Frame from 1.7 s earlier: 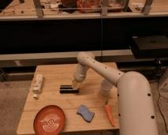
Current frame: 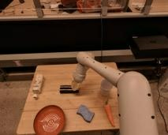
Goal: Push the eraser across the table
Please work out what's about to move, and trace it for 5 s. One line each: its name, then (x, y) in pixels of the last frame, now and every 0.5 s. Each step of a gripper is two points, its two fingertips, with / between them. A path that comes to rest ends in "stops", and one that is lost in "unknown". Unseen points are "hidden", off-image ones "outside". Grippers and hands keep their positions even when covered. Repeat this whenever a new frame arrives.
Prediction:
robot's right gripper: (73, 89)/(72, 88) (73, 89)/(72, 88) (73, 89)/(72, 88) (77, 82)/(76, 81) (81, 81)/(80, 80) (81, 82)/(80, 81) (79, 83)/(78, 82) (77, 84)/(75, 83) (75, 85)/(73, 84) (74, 86)/(72, 85) (71, 87)/(70, 86)

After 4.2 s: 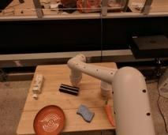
black striped eraser: (69, 90) (69, 90) (67, 91) (64, 93) (60, 95) (59, 96) (57, 97) stops
robot's right gripper: (74, 85)/(73, 85) (73, 86)/(71, 86) (71, 88)/(70, 87) (67, 89)/(66, 88) (64, 90)/(63, 90) (63, 92)/(61, 91) (61, 93)/(60, 92) (62, 93)/(60, 93) (62, 94)/(60, 93) stops

